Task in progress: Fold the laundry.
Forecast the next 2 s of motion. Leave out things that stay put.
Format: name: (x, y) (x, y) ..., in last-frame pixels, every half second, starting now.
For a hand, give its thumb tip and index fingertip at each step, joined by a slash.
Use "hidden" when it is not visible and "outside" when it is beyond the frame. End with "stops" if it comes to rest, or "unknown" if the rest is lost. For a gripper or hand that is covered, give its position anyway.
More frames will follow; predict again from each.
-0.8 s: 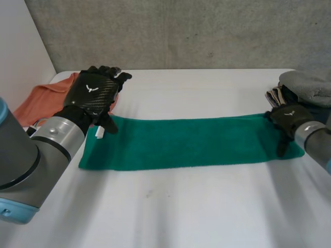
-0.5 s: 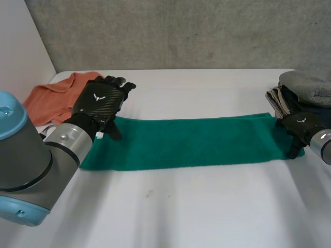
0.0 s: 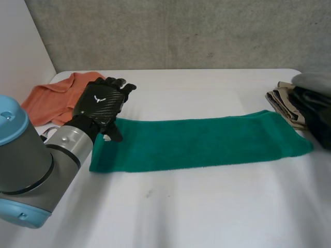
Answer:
green towel: (200, 144) (206, 144) (213, 144) (211, 145) (176, 149)
folded gray garment: (318, 85) (318, 87) (319, 88) (319, 90) (317, 92)
left black robot hand: (121, 140)/(136, 87) (119, 141)/(134, 88) (118, 142)/(133, 88) (114, 142)/(129, 88) (104, 138)/(118, 84)
right black robot hand: outside outside outside (302, 143)/(286, 120) (197, 156)/(169, 123)

